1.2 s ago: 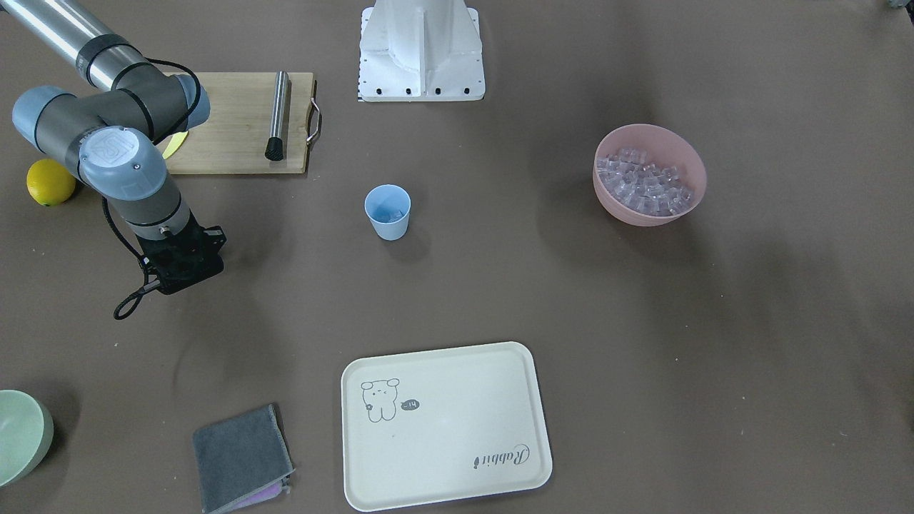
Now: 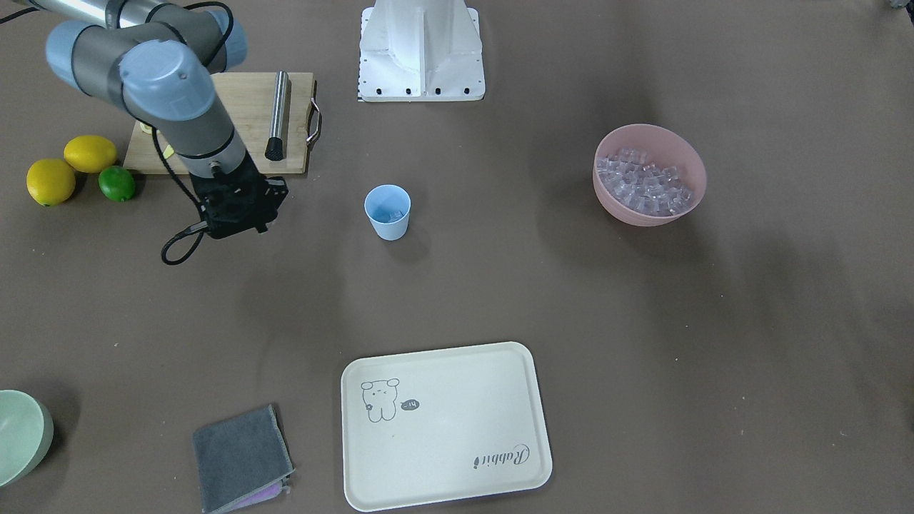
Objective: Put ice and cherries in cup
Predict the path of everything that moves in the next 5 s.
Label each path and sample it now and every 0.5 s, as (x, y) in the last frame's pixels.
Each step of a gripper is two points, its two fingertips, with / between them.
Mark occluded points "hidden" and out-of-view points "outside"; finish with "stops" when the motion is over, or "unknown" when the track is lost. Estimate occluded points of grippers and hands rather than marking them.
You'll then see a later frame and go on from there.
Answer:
robot's left gripper: outside outside outside outside outside outside outside outside outside/(895, 115) outside/(883, 120) outside/(883, 120)
robot's right gripper: (264, 229)/(263, 229) (361, 184)/(360, 184) (402, 182)/(402, 182) (400, 197)/(399, 198) (390, 202)/(388, 203) (404, 195)/(370, 202) (391, 195)/(336, 201) (292, 212)/(228, 216) (152, 195)/(77, 198) outside outside

